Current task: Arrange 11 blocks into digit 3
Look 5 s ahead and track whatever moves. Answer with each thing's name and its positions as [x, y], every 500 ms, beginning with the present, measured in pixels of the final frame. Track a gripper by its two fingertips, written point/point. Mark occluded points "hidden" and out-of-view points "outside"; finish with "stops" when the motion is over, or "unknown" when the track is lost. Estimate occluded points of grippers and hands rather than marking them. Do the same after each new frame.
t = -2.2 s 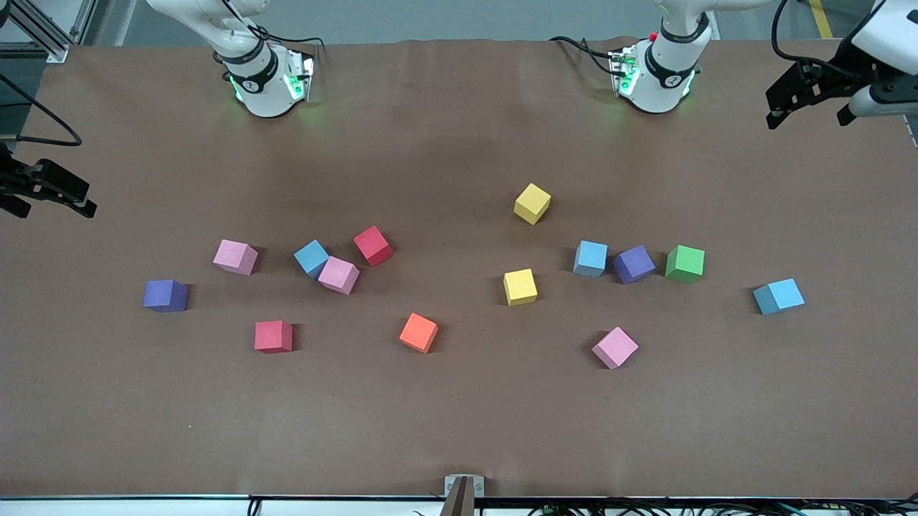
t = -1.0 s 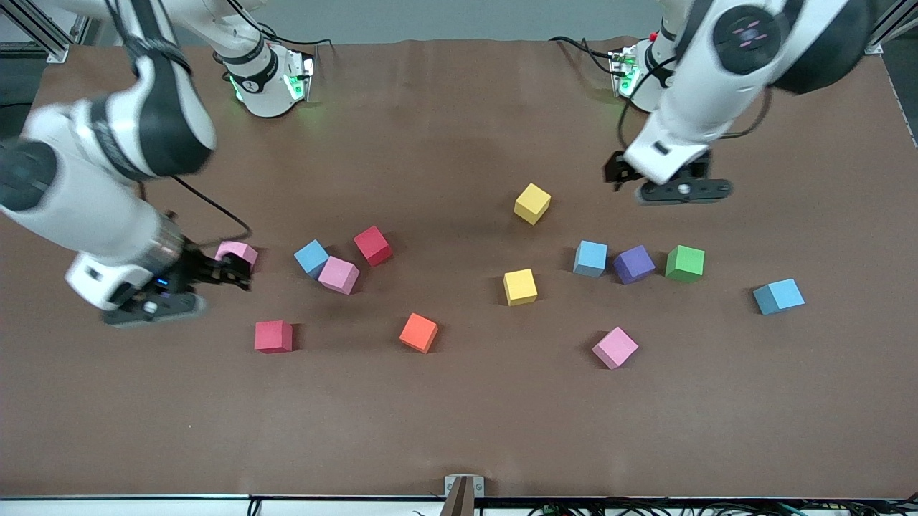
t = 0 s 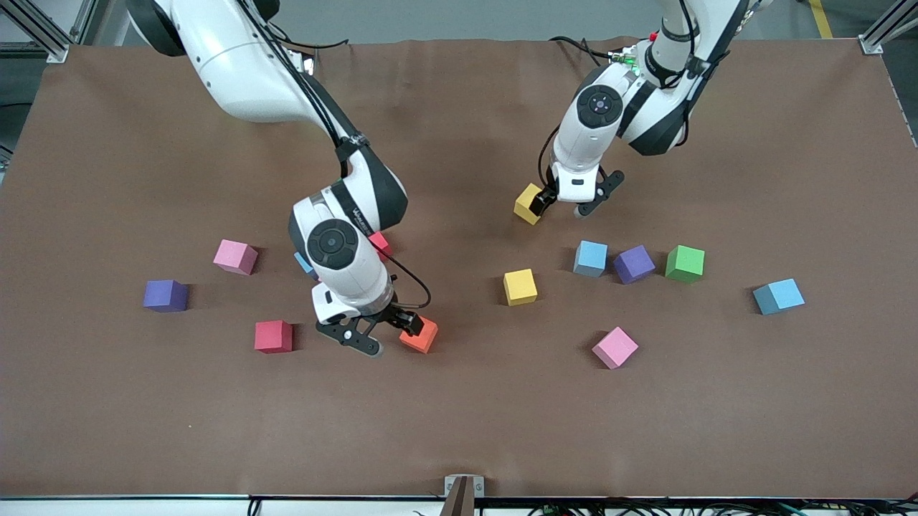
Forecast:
orange cube: [419, 333] [419, 333] [419, 333] [418, 333] [415, 335] [409, 338] [402, 320] [388, 301] [370, 274] [361, 231] [388, 206]
yellow cube: [532, 204] [532, 204] [530, 203] [514, 198] [482, 189] [471, 192] [459, 191] [454, 194] [453, 196] hidden [453, 196]
robot's left gripper: [538, 211]/[563, 187] [531, 213]/[552, 187] [527, 214]/[546, 188] [501, 204]/[519, 192] [464, 185]/[486, 180] [459, 189]/[481, 189] [445, 187]/[467, 188] [441, 190]/[463, 191] [436, 200]/[471, 200] [457, 239]/[497, 234] [497, 289]/[536, 282]
robot's right gripper: [374, 316]/[411, 332] [393, 318]/[428, 333] [397, 323]/[433, 337] [398, 326]/[434, 338] [402, 332]/[427, 341] [397, 339]/[417, 347] [392, 313]/[412, 325] [382, 302]/[401, 317] [353, 262]/[369, 282] [345, 226]/[357, 247] [383, 191]/[384, 212]

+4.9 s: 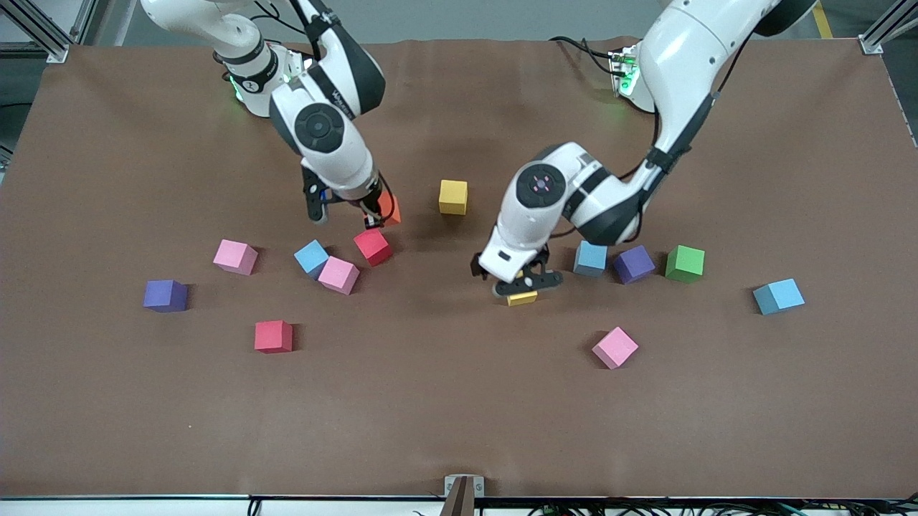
orange cube: [383, 209] [400, 198] [416, 195] [419, 196] stops
yellow cube: [521, 287] [521, 287] [520, 287] [515, 284] [502, 254] [498, 224] [494, 206] [491, 206] [488, 205] [480, 202] [478, 201]
robot's left gripper: [486, 277]/[525, 269] [505, 296]/[544, 289] [508, 298]/[544, 288] [508, 299]/[529, 288] [502, 265]/[516, 250] [505, 224]/[510, 206] [501, 215]/[501, 197] [497, 211]/[495, 193] [495, 213]/[493, 195] [487, 211]/[485, 193] [485, 209]/[484, 192]
robot's right gripper: [376, 200]/[380, 221] [394, 184]/[393, 204] [411, 187]/[411, 206] [415, 188]/[415, 207] [422, 184]/[422, 202] [421, 186]/[420, 205] [414, 192]/[414, 210] [414, 192]/[413, 210] [416, 191]/[415, 209] [418, 190]/[418, 208] [424, 187]/[424, 205]

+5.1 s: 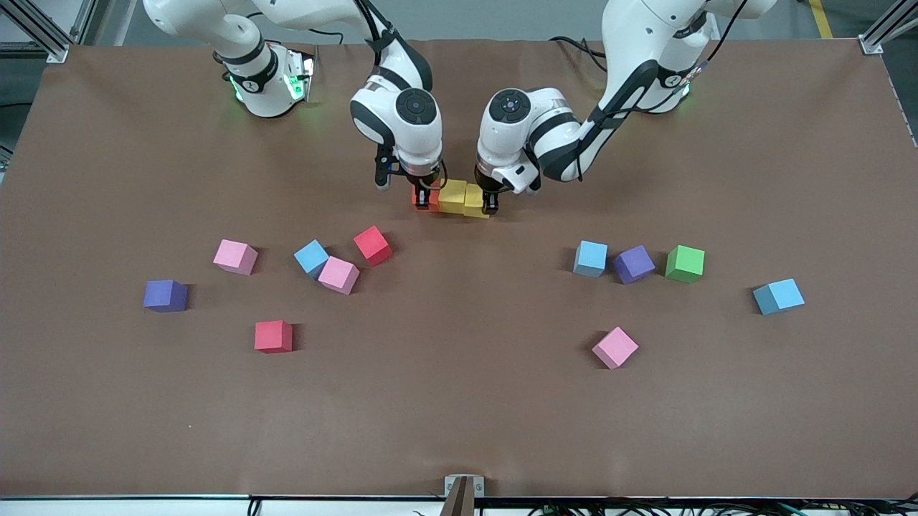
robot's left gripper: [485, 210]/[484, 191] [486, 220]/[484, 188] [482, 232]/[477, 198] [495, 250]/[495, 213] [536, 292]/[560, 259] [615, 334]/[649, 311] [626, 366]/[657, 342] [620, 370]/[647, 343] [617, 367]/[642, 340] [614, 360]/[630, 343] [630, 365]/[645, 348]
robot's right gripper: [424, 188]/[424, 206] [425, 183]/[425, 215] [415, 175]/[413, 208] [384, 196]/[390, 231] [342, 230]/[358, 262] [344, 231]/[360, 264] [340, 231]/[360, 263] [347, 231]/[368, 262] [345, 234]/[366, 265] [358, 232]/[376, 263] [358, 234]/[375, 263]

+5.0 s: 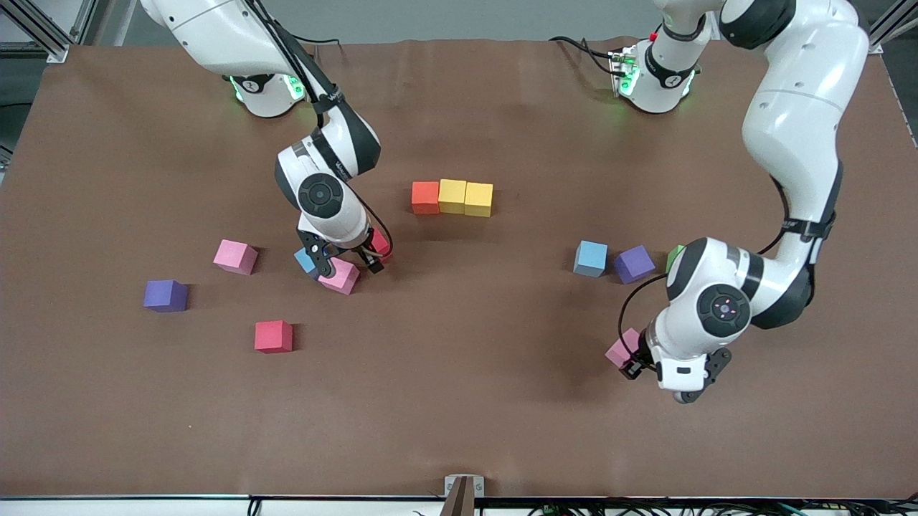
red cube: [373, 245] [373, 245] [373, 245] [373, 246] [373, 248] [375, 251] [382, 259] [395, 261] [409, 251] [419, 240] [423, 231]
pink cube: [628, 350] [665, 342] [692, 334] [706, 318] [712, 305] [718, 300] [723, 288] [726, 288] [726, 288] [727, 288] [737, 289]
robot's left gripper: [629, 365]/[644, 349] [668, 357]/[688, 341] [689, 359]/[711, 345] [709, 337]/[735, 323] [709, 324]/[736, 312] [715, 319]/[743, 308] [721, 308]/[748, 296] [723, 308]/[750, 295] [722, 307]/[749, 295] [723, 307]/[750, 295] [733, 308]/[759, 294]
robot's right gripper: [358, 234]/[375, 263] [360, 233]/[377, 263] [361, 232]/[377, 262] [363, 234]/[378, 260] [366, 236]/[380, 259] [368, 242]/[382, 260] [372, 251]/[390, 264] [383, 256]/[406, 262] [397, 247]/[421, 247] [405, 235]/[429, 235] [409, 231]/[432, 231]

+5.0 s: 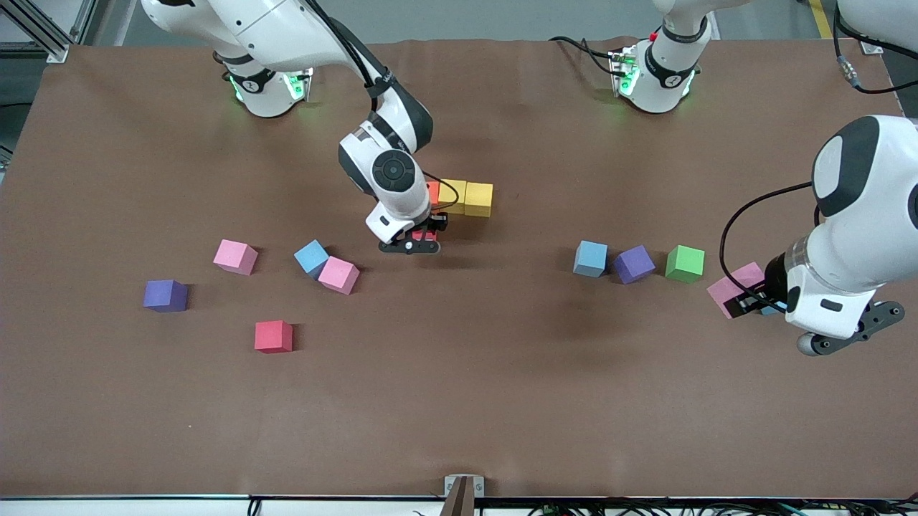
robot's right gripper: [409, 231]/[432, 231] [410, 228]/[433, 228] [410, 227]/[433, 227] [411, 226]/[434, 226] [412, 224]/[435, 224] [412, 224]/[435, 224] [412, 224]/[435, 224] [412, 224]/[435, 223] [402, 224]/[438, 224] [387, 238]/[426, 241] [308, 278]/[347, 293]

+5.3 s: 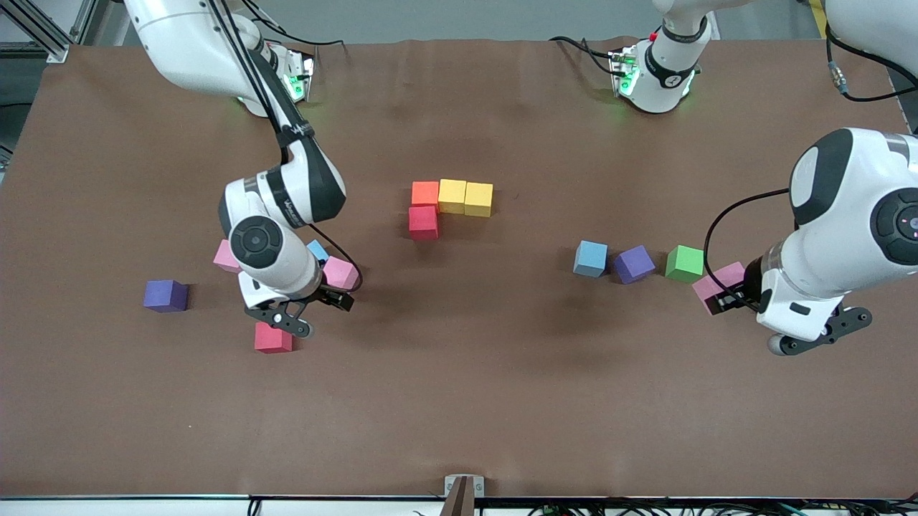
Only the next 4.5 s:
pink cube: [721, 287] [719, 289] [714, 296] [713, 302] [710, 306] [707, 306] [693, 303] [668, 300] [657, 305] [640, 303]
pink cube: [339, 275] [339, 275] [339, 275] [339, 275] [339, 275] [339, 275] [339, 275] [339, 275] [343, 277] [371, 282]
robot's left gripper: [715, 304]/[742, 293] [713, 306]/[739, 294] [710, 315]/[736, 303] [708, 319]/[734, 308] [704, 322]/[730, 312] [705, 323]/[731, 314] [693, 320]/[719, 311] [661, 314]/[686, 307] [650, 320]/[674, 312] [634, 318]/[657, 308]
robot's right gripper: [303, 289]/[341, 305] [310, 293]/[348, 305] [308, 287]/[345, 298] [311, 286]/[347, 297] [316, 282]/[351, 293] [316, 276]/[350, 287] [326, 271]/[360, 282] [326, 268]/[360, 279] [333, 270]/[355, 277] [352, 280]/[374, 285]

